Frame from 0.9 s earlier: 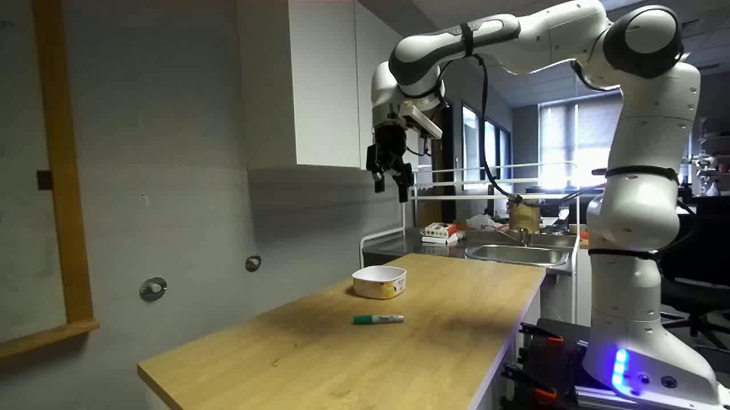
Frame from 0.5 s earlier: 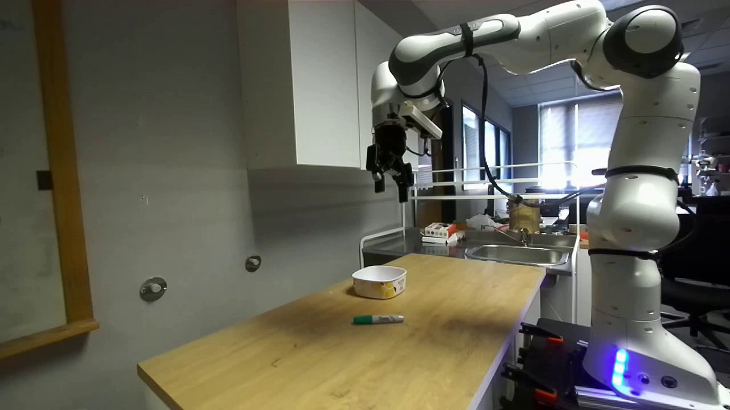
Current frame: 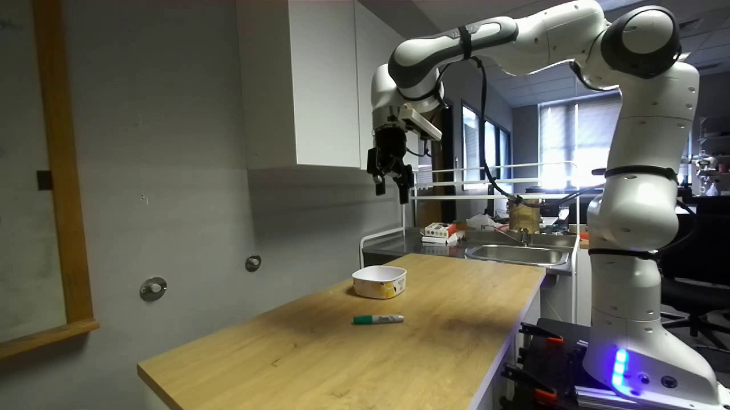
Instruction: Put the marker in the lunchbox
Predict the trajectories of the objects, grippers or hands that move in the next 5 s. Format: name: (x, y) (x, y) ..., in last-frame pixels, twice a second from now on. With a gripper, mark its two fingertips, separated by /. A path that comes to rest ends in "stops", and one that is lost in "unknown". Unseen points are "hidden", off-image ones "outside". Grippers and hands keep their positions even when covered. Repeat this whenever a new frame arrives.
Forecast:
gripper: (403, 203)/(382, 196) (404, 225)/(383, 225) (395, 254)/(378, 260) (394, 273)/(381, 278) (405, 292)/(394, 296) (408, 297)/(396, 300) (393, 297)/(381, 303) (395, 301)/(384, 308) (394, 298)/(387, 309) (389, 297)/(381, 306) (388, 302)/(381, 312)

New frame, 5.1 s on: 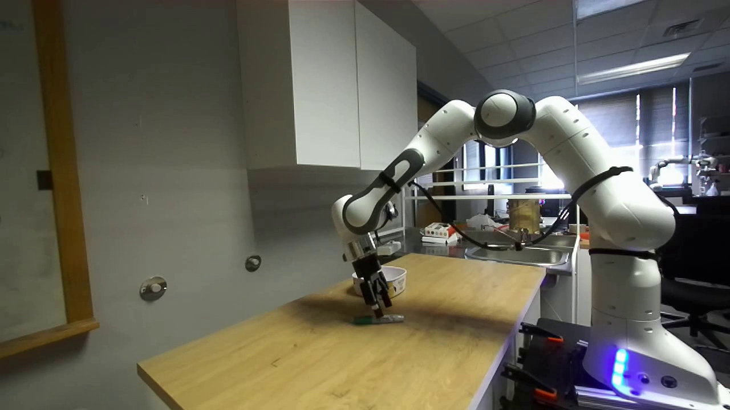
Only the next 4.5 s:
green-capped marker: (378, 320) (378, 319) (379, 319) (377, 315) (363, 294) (357, 256) (368, 254) (371, 261) (374, 259) (379, 265)
gripper: (388, 305)/(381, 315) (390, 314)/(385, 324) (388, 315)/(387, 319) (386, 315)/(384, 317) (372, 295)/(370, 297) (364, 258)/(362, 259) (375, 256)/(372, 257) (378, 262)/(375, 263) (382, 259)/(379, 260) (385, 268)/(382, 269)

